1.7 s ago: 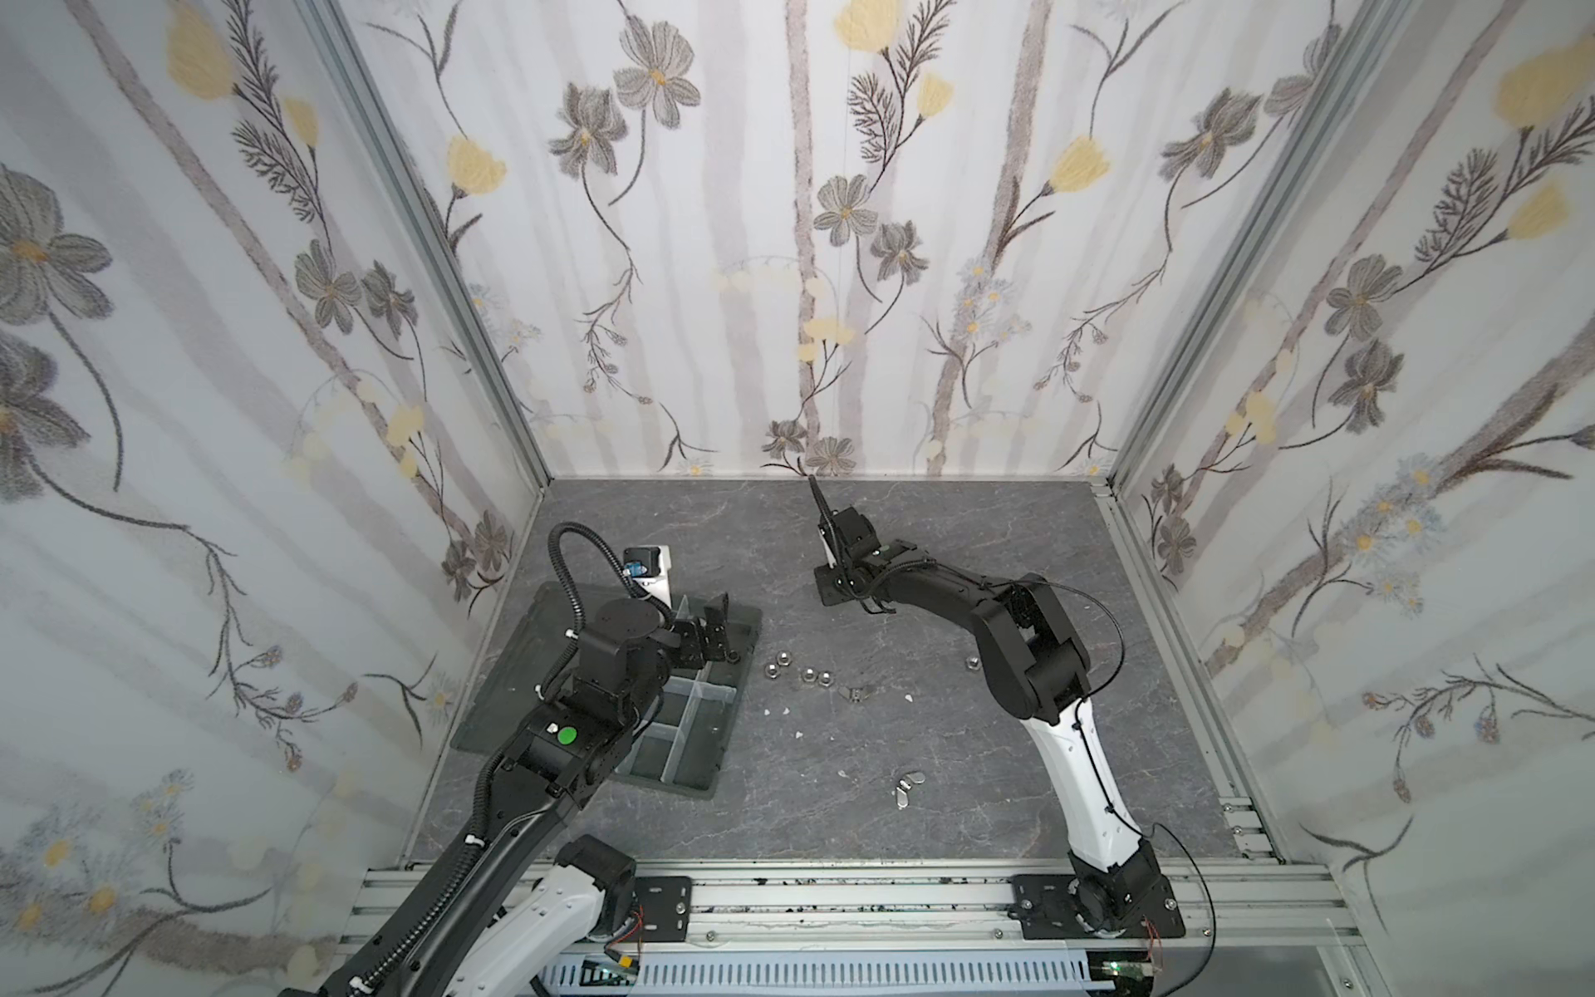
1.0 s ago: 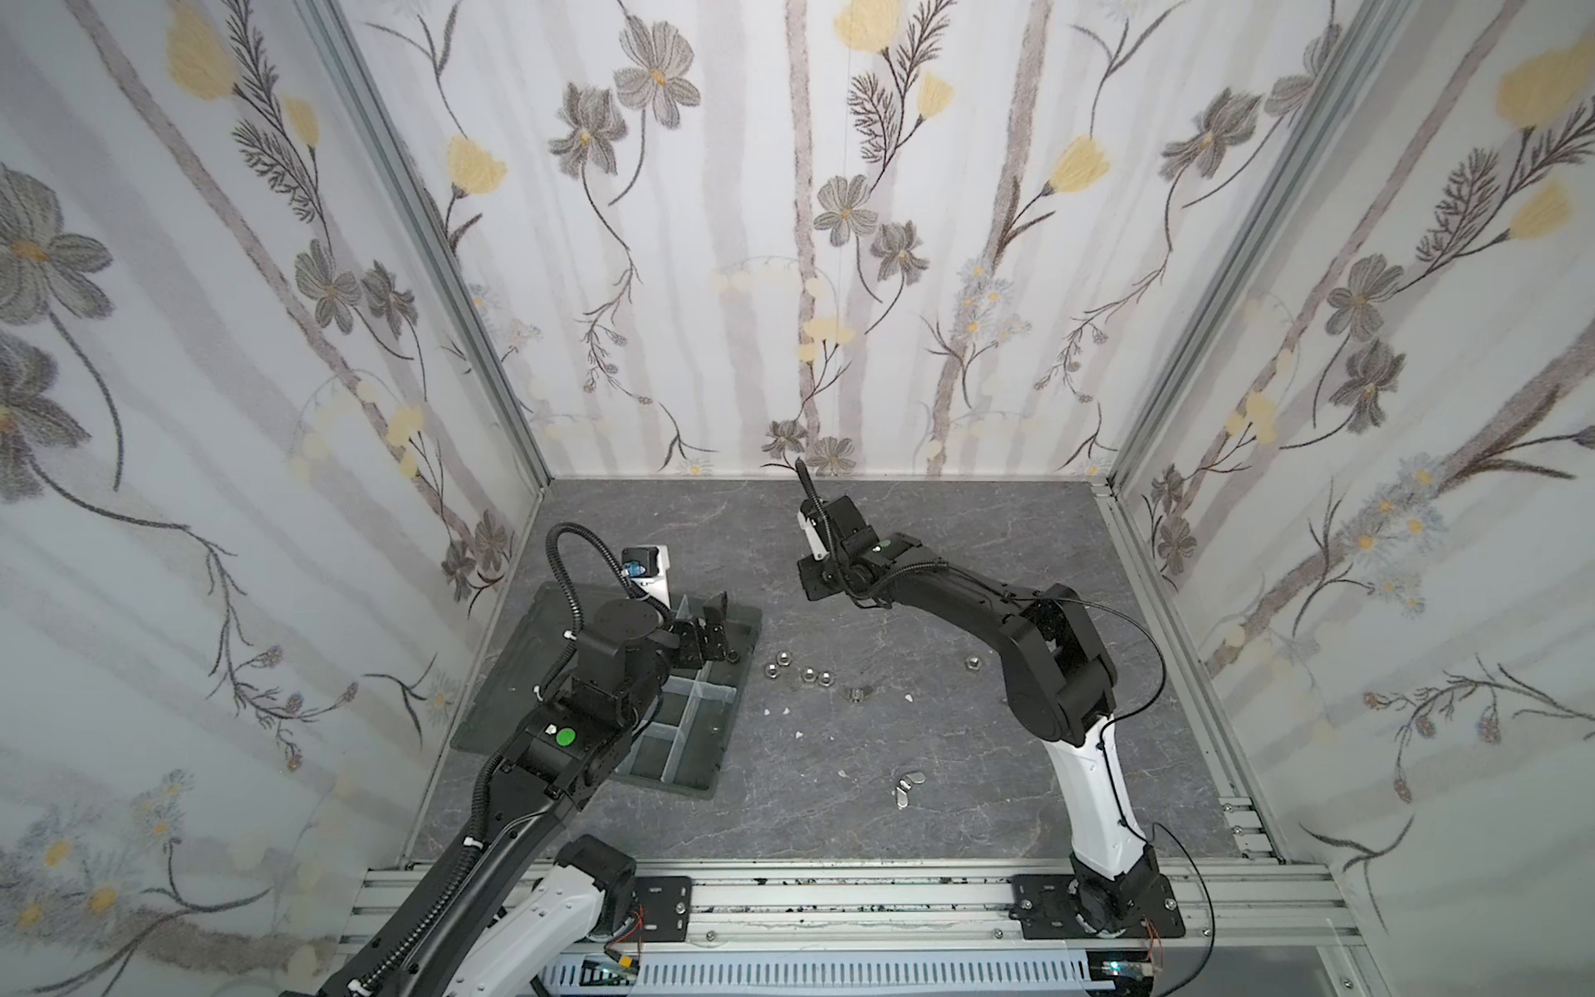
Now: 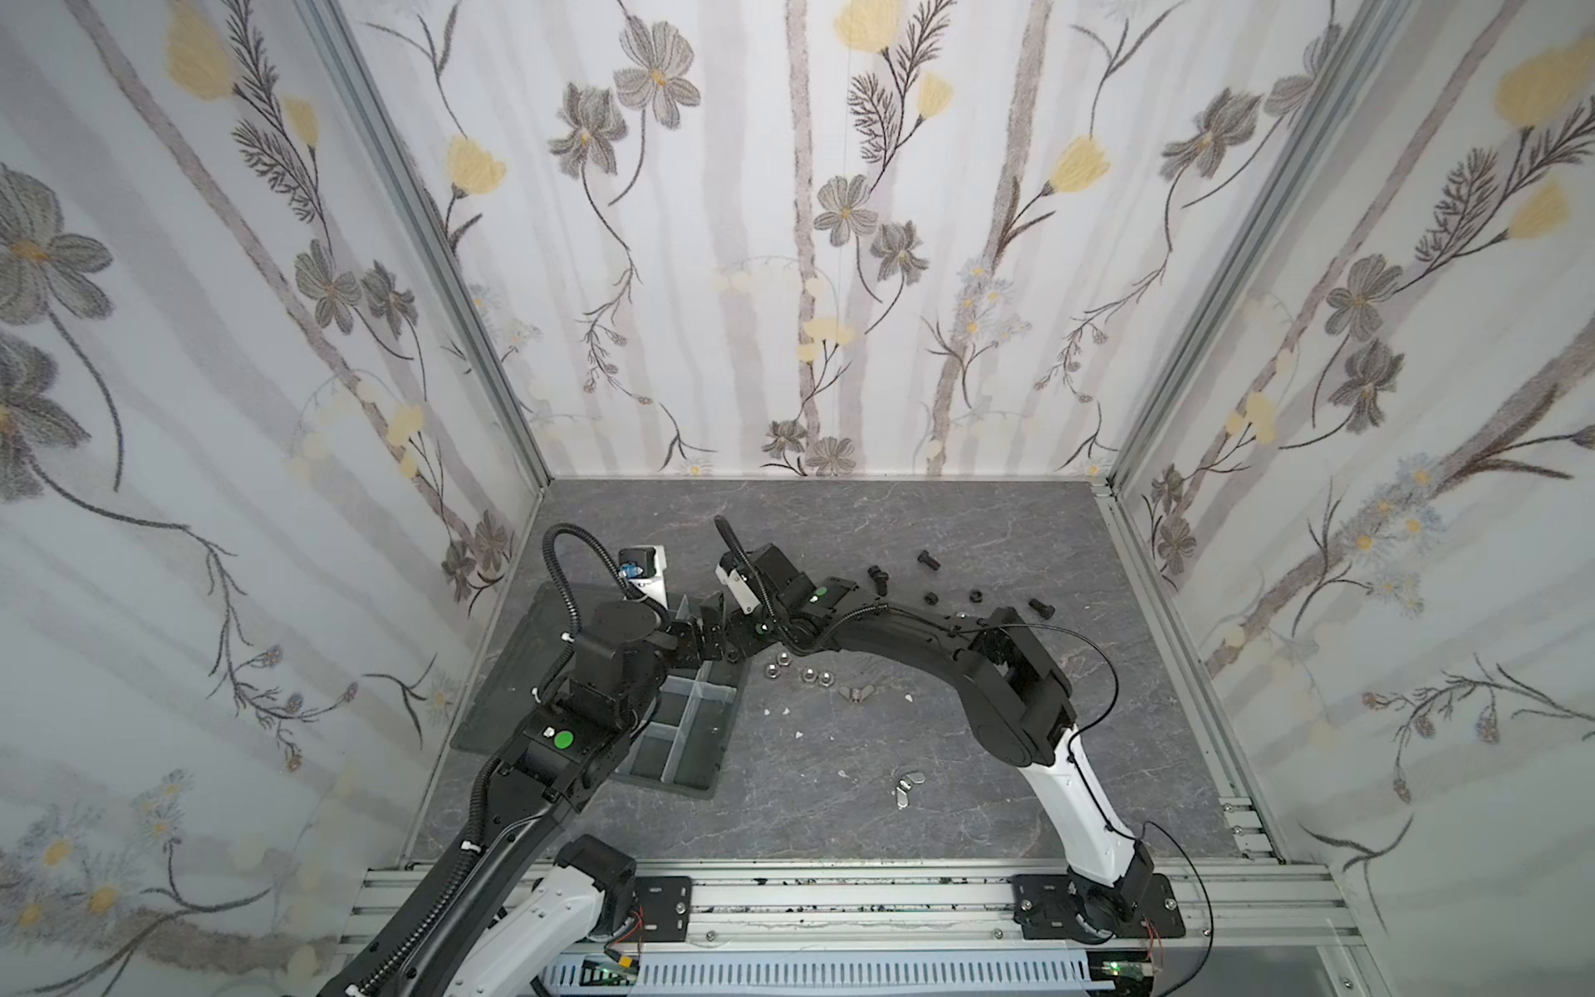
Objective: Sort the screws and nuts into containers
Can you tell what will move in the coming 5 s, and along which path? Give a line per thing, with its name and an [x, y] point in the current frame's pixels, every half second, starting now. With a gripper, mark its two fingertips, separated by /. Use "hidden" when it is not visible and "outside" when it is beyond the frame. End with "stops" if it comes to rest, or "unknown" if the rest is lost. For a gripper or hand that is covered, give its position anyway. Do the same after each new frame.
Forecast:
robot's left gripper: [648, 595]/[720, 596] [661, 599]/[731, 601] [724, 592]/[786, 601] [795, 583]/[842, 591] [849, 579]/[883, 585] [864, 561]/[891, 565] [856, 560]/[880, 563] [851, 569]/[871, 573] stops
robot's right gripper: [726, 633]/[740, 626] [745, 616]/[762, 609] [845, 606]/[862, 603] [927, 625]/[945, 628] [964, 625]/[982, 631] [960, 624]/[977, 630] [957, 626]/[974, 632] stops

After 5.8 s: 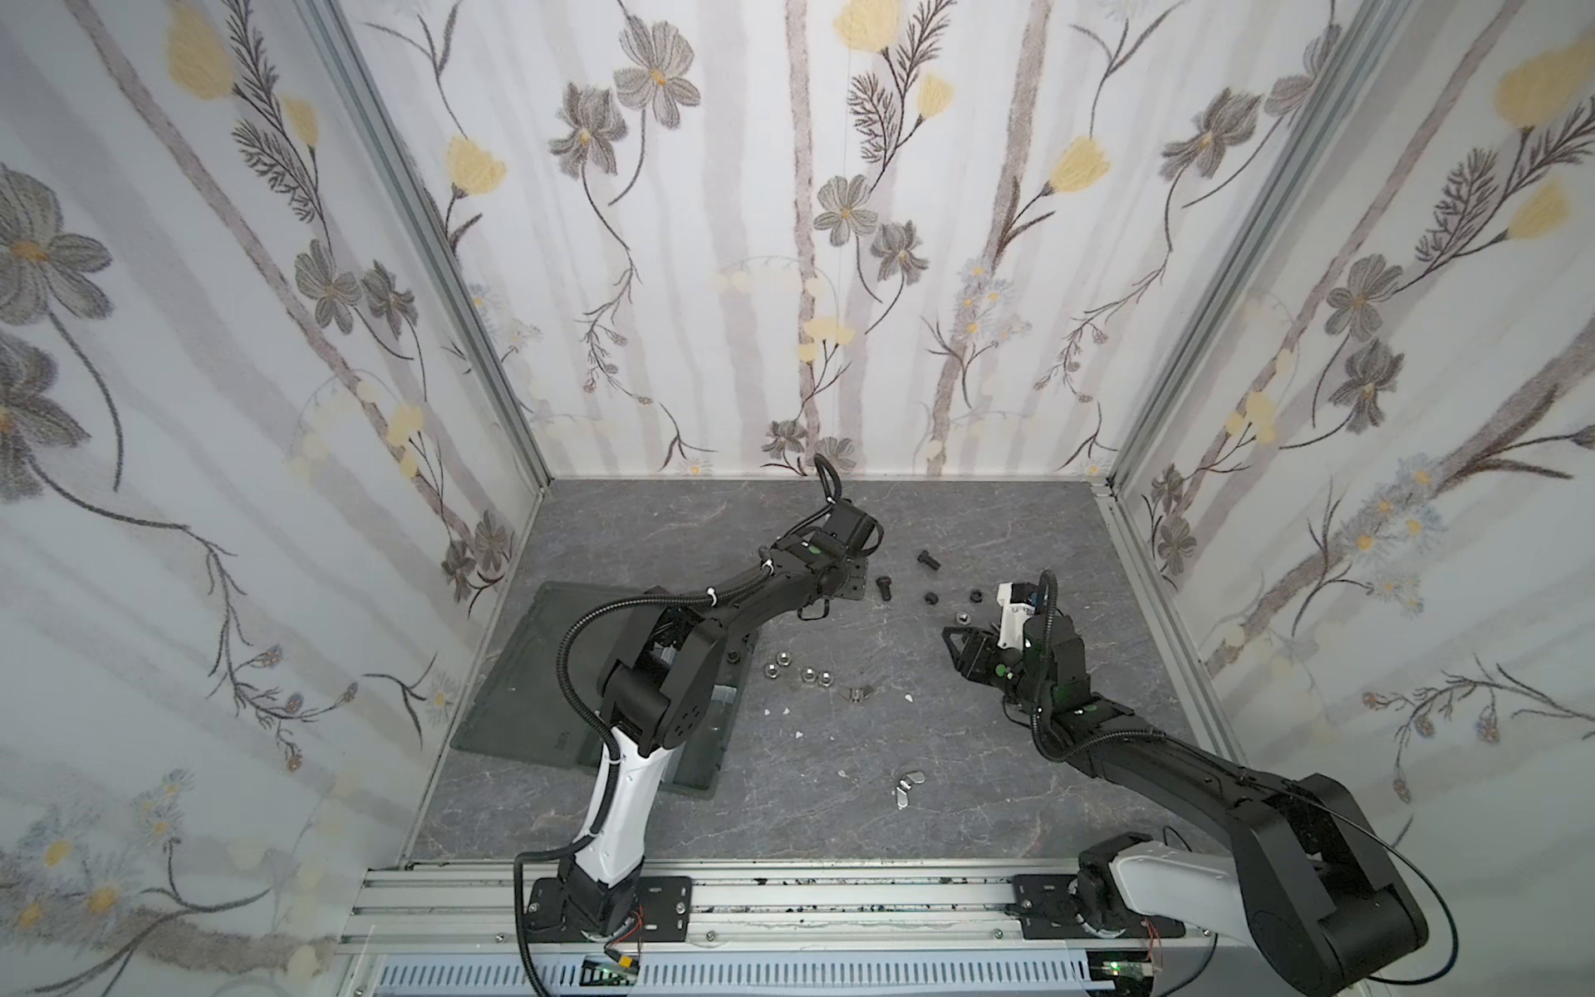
robot's left gripper: [825, 574]/[856, 578] [835, 581]/[861, 585] [833, 586]/[853, 591] [837, 587]/[850, 590] [841, 587]/[846, 588] [832, 577]/[837, 578] [790, 604]/[795, 605] [735, 631]/[741, 631] [719, 632]/[733, 631] [707, 600]/[745, 597] [688, 591]/[750, 589]
robot's right gripper: [943, 632]/[961, 637] [943, 633]/[961, 639] [941, 636]/[960, 641] [940, 637]/[959, 643] [938, 638]/[957, 643] [938, 638]/[956, 643] [935, 638]/[954, 643] [931, 639]/[950, 644] [932, 636]/[951, 640] [934, 622]/[955, 626] [924, 606]/[946, 608]

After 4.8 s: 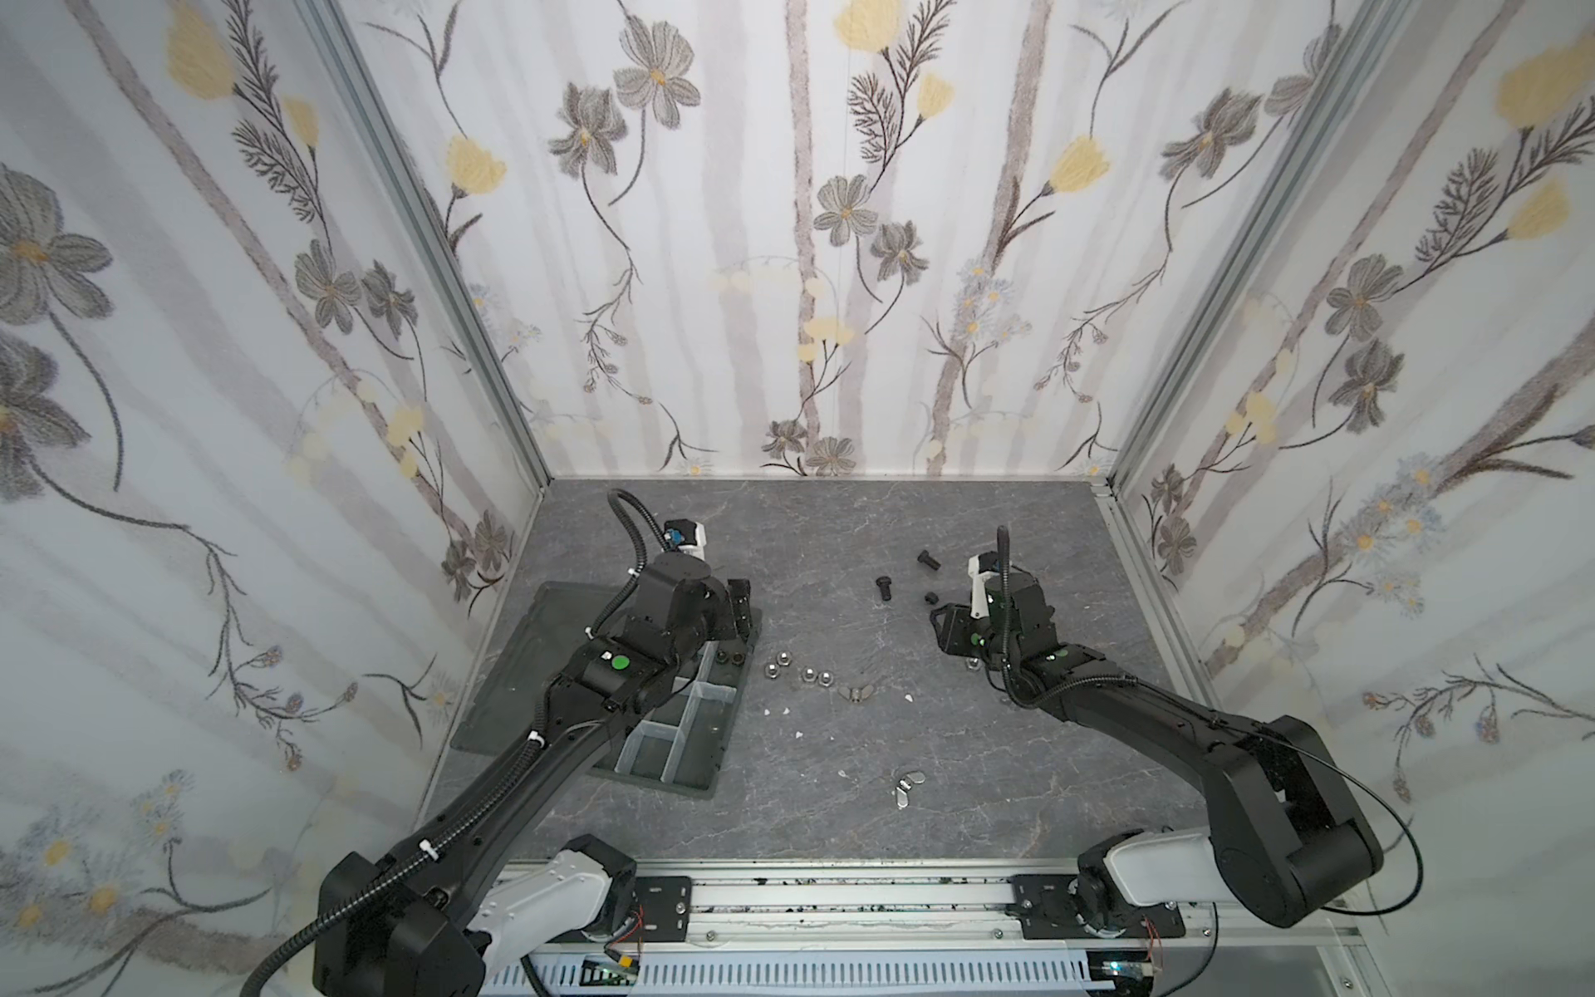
robot's left gripper: [695, 589]/[747, 585] [681, 590]/[749, 591] [679, 608]/[746, 613] [682, 611]/[748, 617] [682, 611]/[748, 617] [681, 612]/[747, 618] [678, 612]/[745, 618] [670, 611]/[738, 616] stops
robot's right gripper: [932, 614]/[953, 617] [915, 598]/[931, 598] [920, 587]/[936, 587] [921, 591]/[938, 591] [920, 595]/[934, 595] [916, 598]/[925, 597] [912, 599]/[917, 599] [861, 582]/[866, 581] [791, 599]/[795, 598] [746, 626]/[750, 624] [724, 629]/[733, 624]

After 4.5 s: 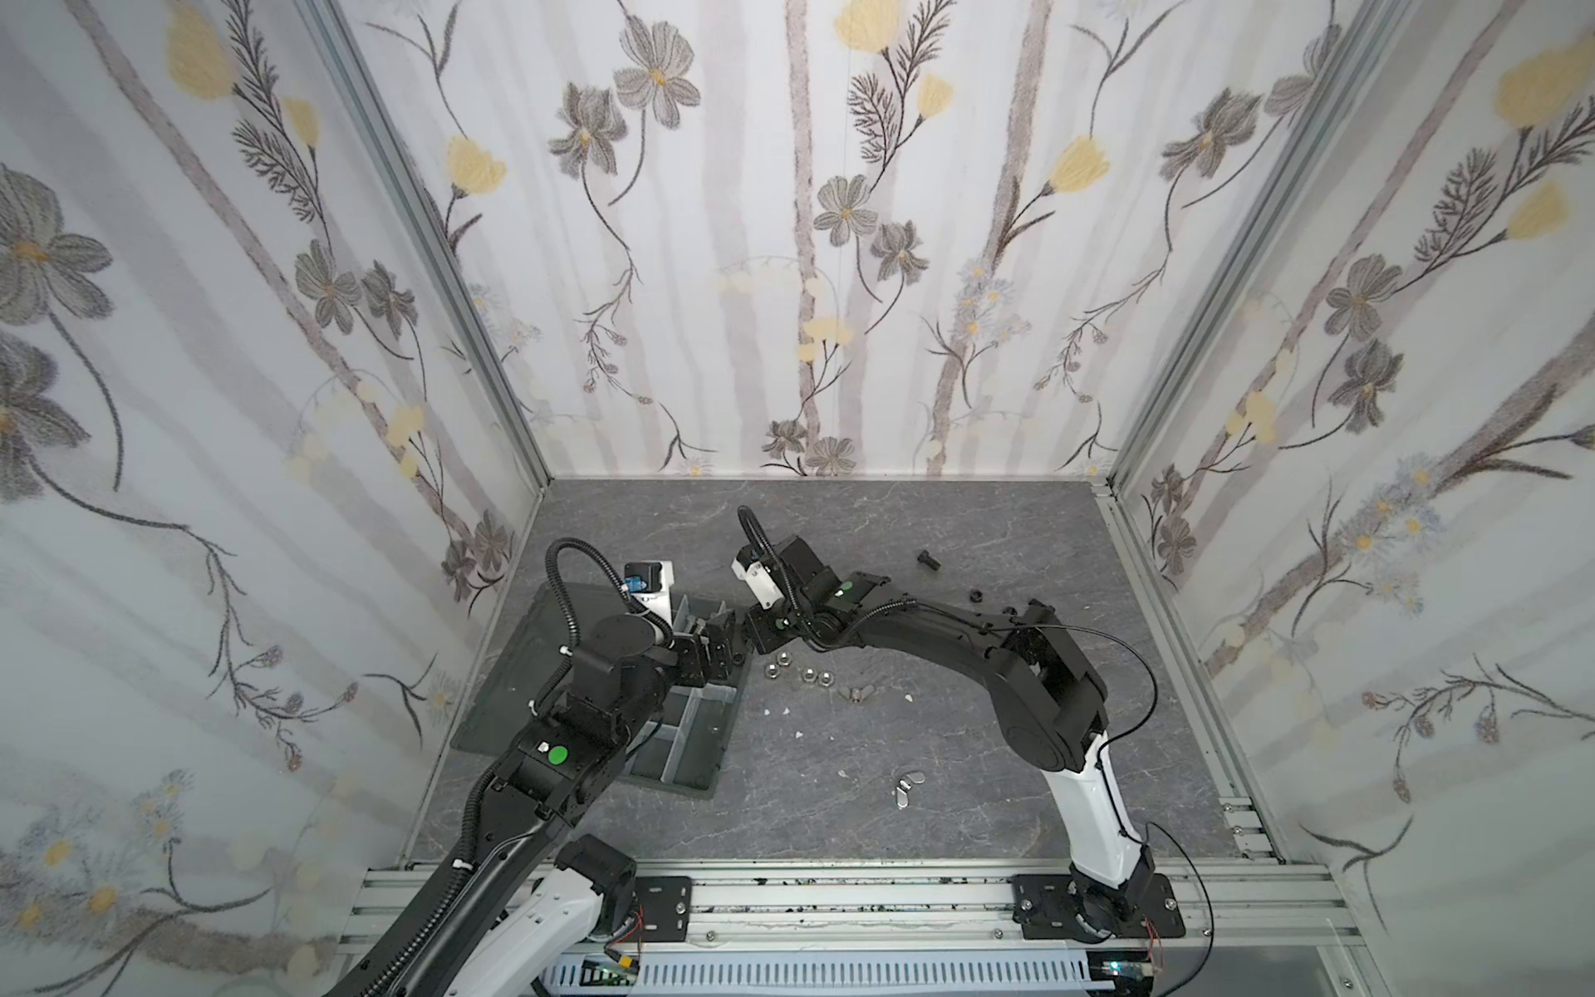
robot's left gripper: [664, 611]/[732, 615] [662, 611]/[731, 614] [673, 611]/[741, 615] [718, 593]/[784, 603] [793, 580]/[854, 598] [870, 563]/[918, 582] [911, 573]/[948, 589] [945, 577]/[971, 590] [965, 586]/[991, 599] stops
robot's right gripper: [746, 626]/[750, 624] [724, 629]/[733, 624] [735, 621]/[750, 614] [845, 601]/[860, 599] [938, 606]/[954, 610] [987, 626]/[1009, 637] [1018, 620]/[1046, 639] stops

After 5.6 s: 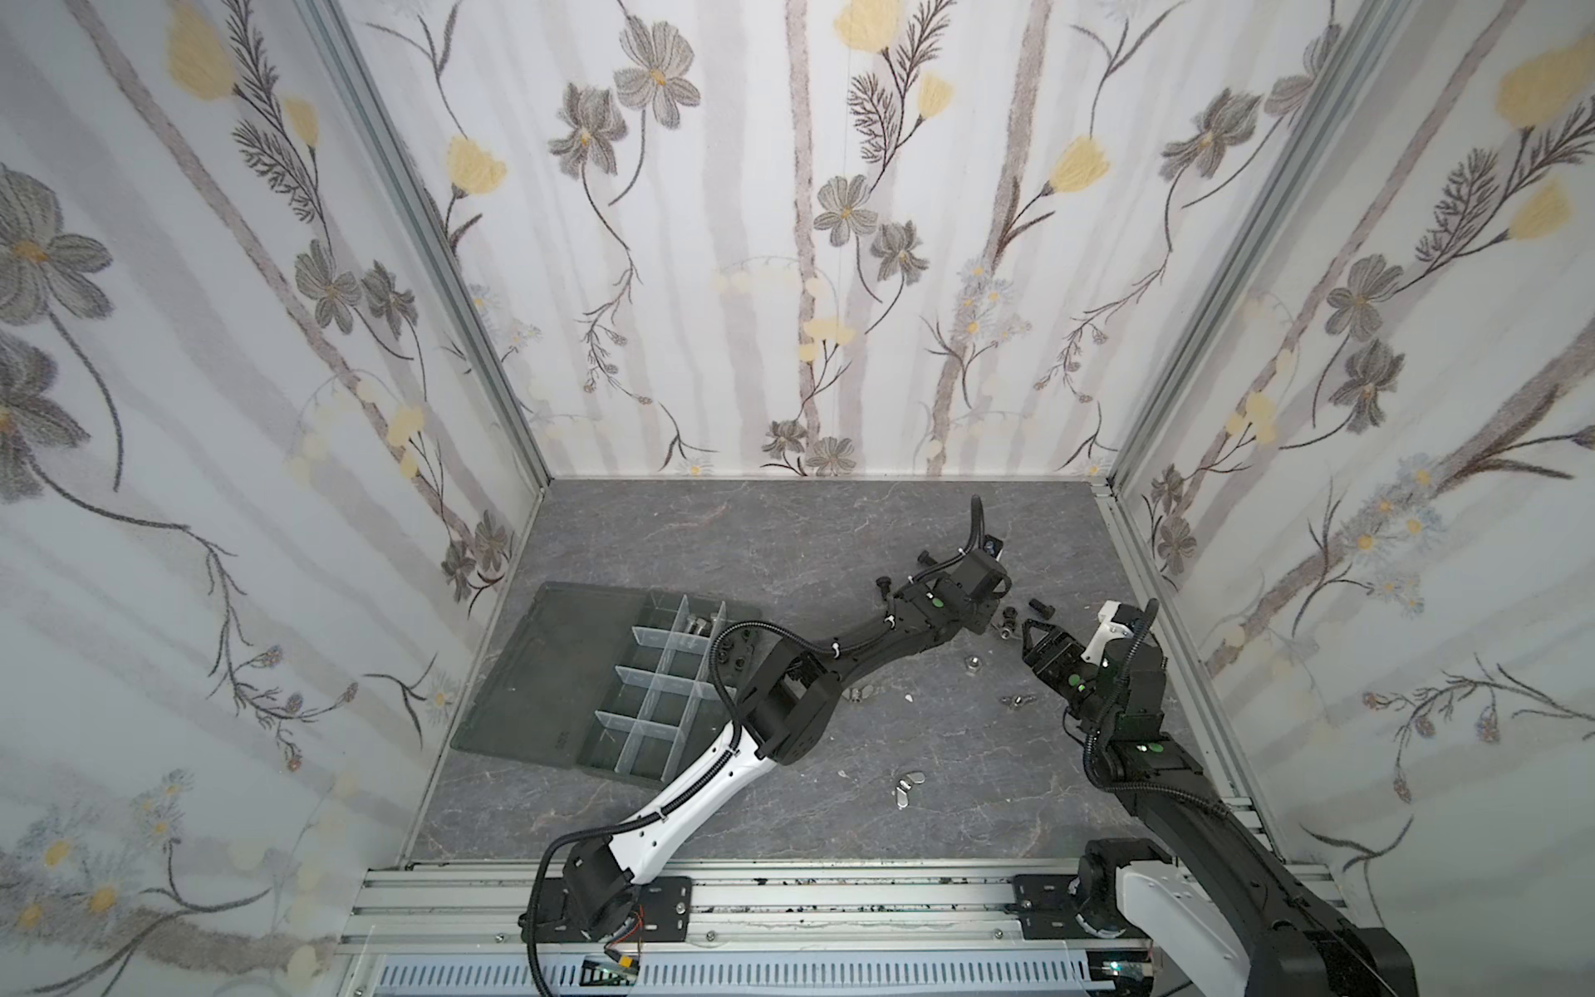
robot's left gripper: [968, 588]/[980, 595] [967, 552]/[979, 557] [899, 559]/[912, 563] [809, 604]/[822, 606] [741, 630]/[754, 629] [717, 637]/[741, 634] [710, 600]/[753, 594] [696, 587]/[754, 584] [694, 588]/[759, 591] [694, 602]/[759, 606] [693, 604]/[758, 608]
robot's right gripper: [1026, 623]/[1053, 645] [1024, 619]/[1052, 641] [1007, 626]/[1034, 647] [978, 626]/[1006, 645] [963, 629]/[989, 645] [961, 630]/[989, 646] [974, 607]/[1007, 622] [990, 587]/[1025, 598] [998, 598]/[1018, 604] stops

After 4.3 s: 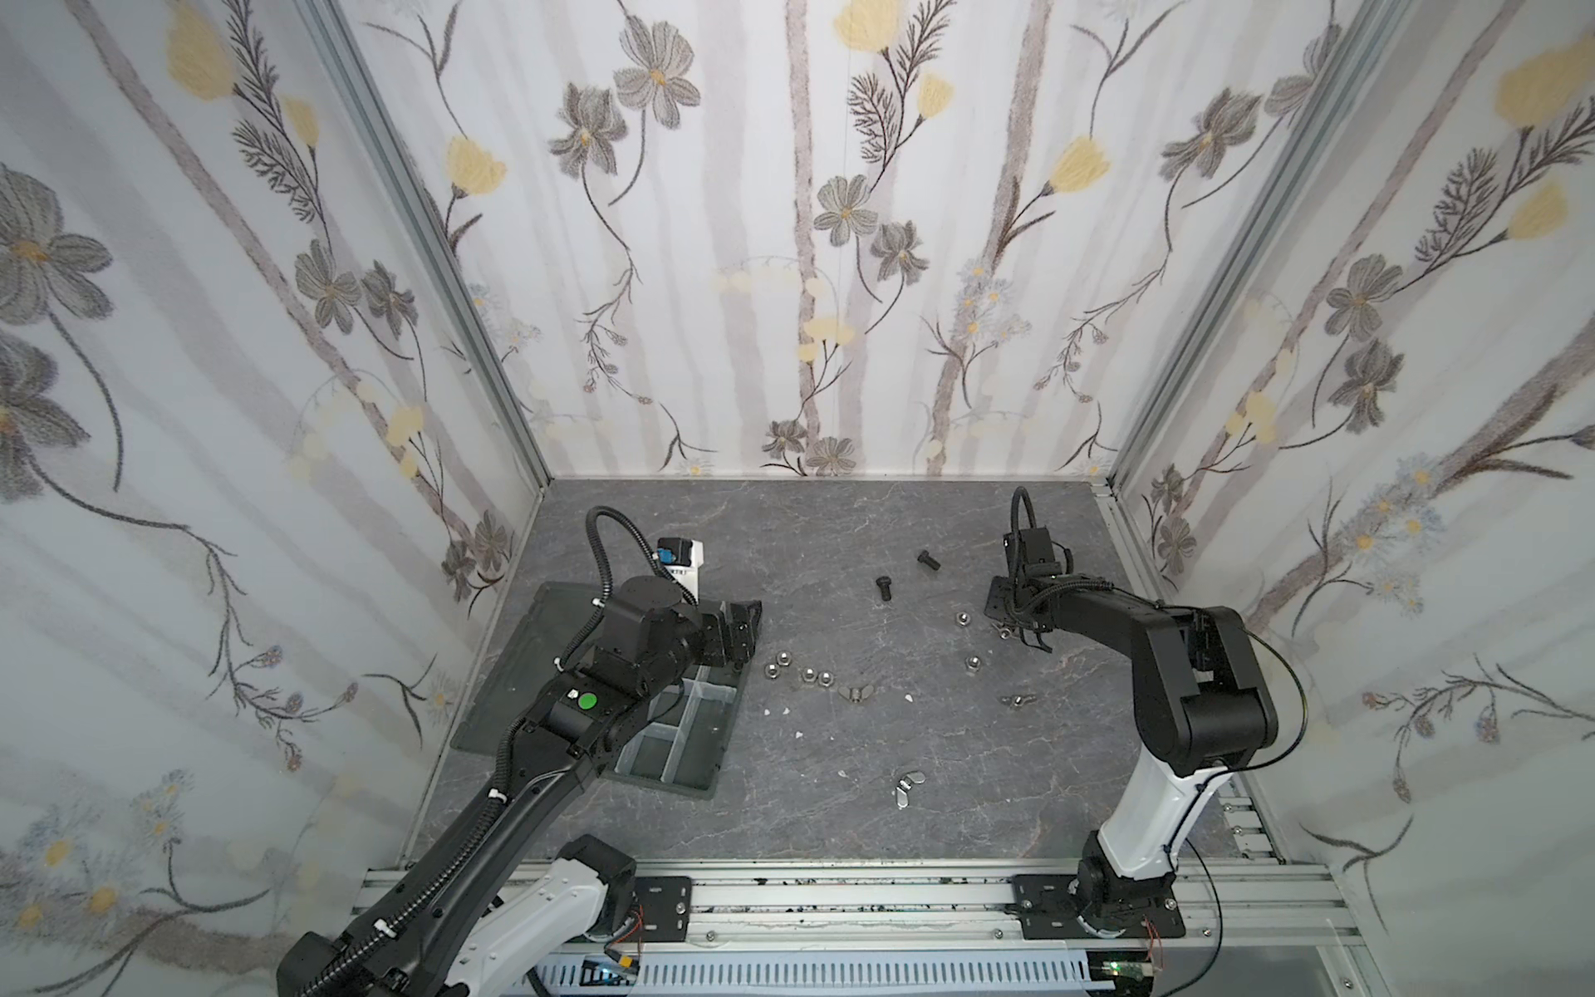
robot's left gripper: [695, 602]/[759, 606] [693, 603]/[758, 608] [693, 604]/[757, 609] [691, 605]/[756, 610] [688, 605]/[753, 609] [685, 605]/[750, 609] [658, 602]/[727, 598] [605, 606]/[676, 581] [602, 607]/[672, 580] [635, 600]/[706, 591] [681, 606]/[746, 608]
robot's right gripper: [1000, 602]/[1023, 608] [997, 608]/[1020, 615] [1002, 609]/[1019, 614] [1005, 607]/[1013, 610] [983, 598]/[992, 599] [886, 584]/[894, 584] [797, 600]/[805, 598] [745, 619]/[753, 617] [720, 625]/[730, 621] [720, 624]/[740, 617] [797, 601]/[819, 597]

